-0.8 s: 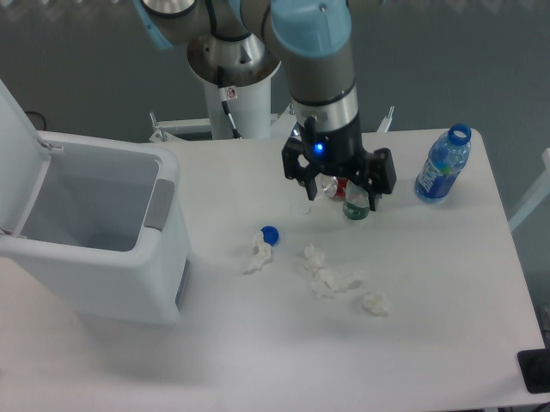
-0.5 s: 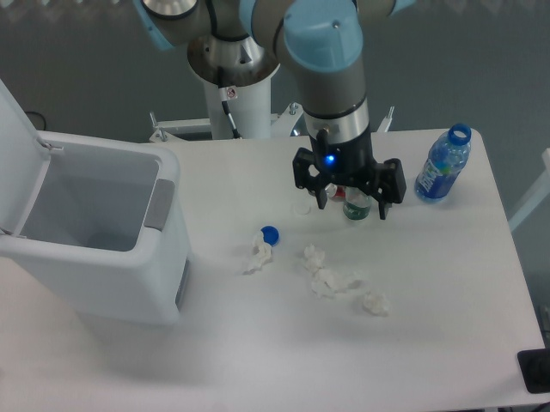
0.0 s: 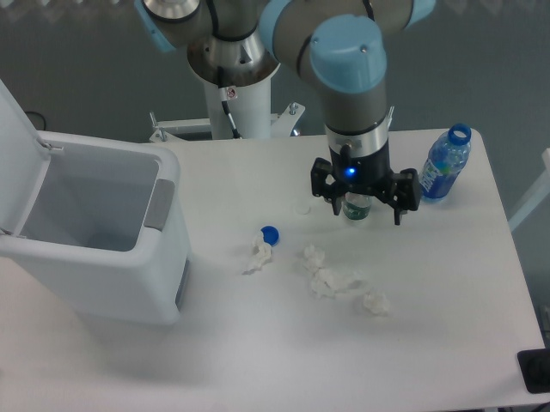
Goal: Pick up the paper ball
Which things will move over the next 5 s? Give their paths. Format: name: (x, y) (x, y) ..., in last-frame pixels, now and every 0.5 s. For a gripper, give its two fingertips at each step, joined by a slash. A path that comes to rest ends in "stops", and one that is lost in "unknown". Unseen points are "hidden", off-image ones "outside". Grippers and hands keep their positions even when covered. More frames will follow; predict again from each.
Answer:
crumpled white paper ball: (376, 304) (376, 304) (376, 304) (376, 304) (376, 304) (376, 304) (376, 304) (377, 303) (380, 303) (381, 302) (387, 298)
gripper: (395, 221)/(339, 212) (413, 222)/(359, 215) (435, 240)/(381, 249) (429, 269)/(377, 276) (419, 283)/(371, 289) (412, 291)/(365, 295) (407, 293)/(361, 297) (407, 296)/(362, 300) (398, 298)/(374, 300) (387, 298)/(383, 298) (392, 296)/(391, 296)

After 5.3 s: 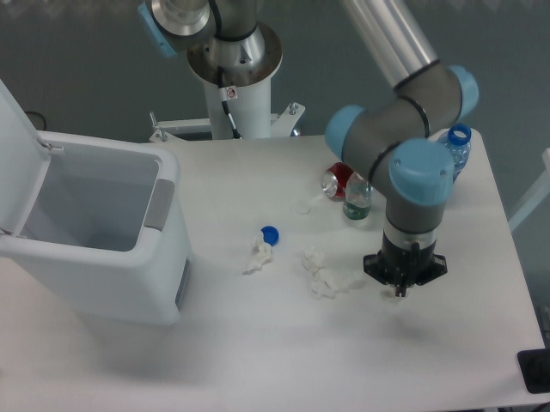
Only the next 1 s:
crumpled white paper ball: (394, 294) (376, 287) (353, 274)
gripper: (401, 292)/(400, 292) (375, 284)/(375, 284) (351, 267)/(351, 267)

